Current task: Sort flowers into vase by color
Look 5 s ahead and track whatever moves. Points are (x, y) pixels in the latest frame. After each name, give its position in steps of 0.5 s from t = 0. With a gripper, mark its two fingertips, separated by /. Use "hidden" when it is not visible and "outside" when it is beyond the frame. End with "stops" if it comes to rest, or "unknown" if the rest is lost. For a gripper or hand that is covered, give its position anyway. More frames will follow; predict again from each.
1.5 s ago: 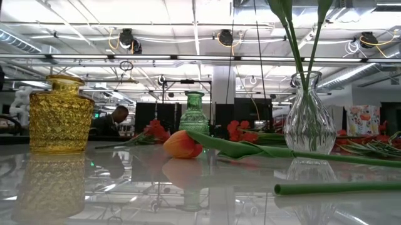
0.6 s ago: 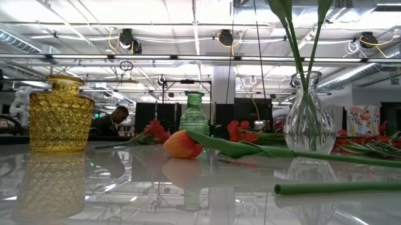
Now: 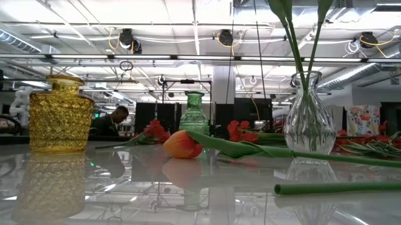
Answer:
orange tulip with green stem: hidden hidden hidden hidden (222, 7) (231, 7) (251, 15) (240, 17) (222, 18) (209, 20) (205, 22)
robot's left gripper: outside outside outside outside (186, 9)/outside (172, 27)/(179, 21) (173, 27)/(179, 19) (177, 25)/(183, 17) outside outside outside

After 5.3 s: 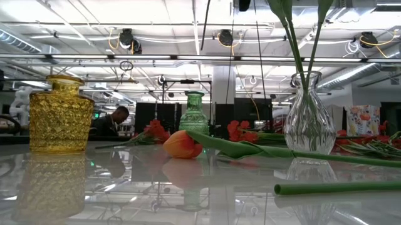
orange tulip with green stem: (205, 22) (205, 23) (205, 23) (204, 23) (199, 21) (203, 23) (197, 27) (187, 38) (182, 50) (183, 55) (184, 64)
robot's left gripper: outside outside outside outside outside outside (193, 9)/(193, 8) (188, 28)/(188, 27) (183, 37)/(183, 36) (183, 46)/(184, 44) (184, 51)/(185, 49)

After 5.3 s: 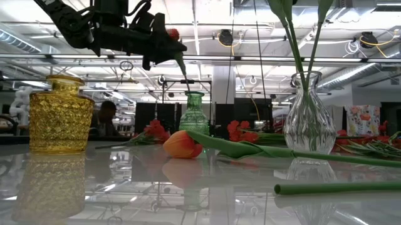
robot's left gripper: (183, 54)/(186, 49) (181, 64)/(185, 58) (159, 58)/(161, 51) (158, 39)/(157, 29) (155, 13)/outside (151, 2)/outside (159, 2)/outside stops

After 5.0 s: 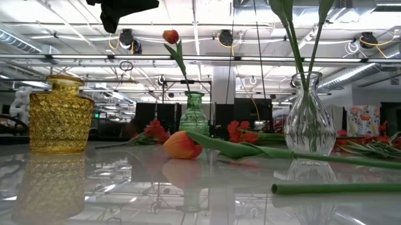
orange tulip with green stem: (263, 152) (248, 136) (233, 119) (238, 124) (255, 137) (268, 148) stops
robot's left gripper: (159, 1)/outside outside outside outside outside outside outside outside outside stops

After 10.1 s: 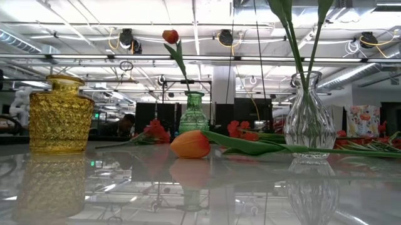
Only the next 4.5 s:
orange tulip with green stem: hidden hidden hidden (233, 16) (222, 21) (210, 29) (207, 36) (206, 41) (206, 43) (205, 66)
robot's right gripper: outside outside outside outside outside outside (208, 14)/(208, 14) (205, 21)/(205, 22) (205, 22)/(205, 25) (204, 19)/(206, 28)

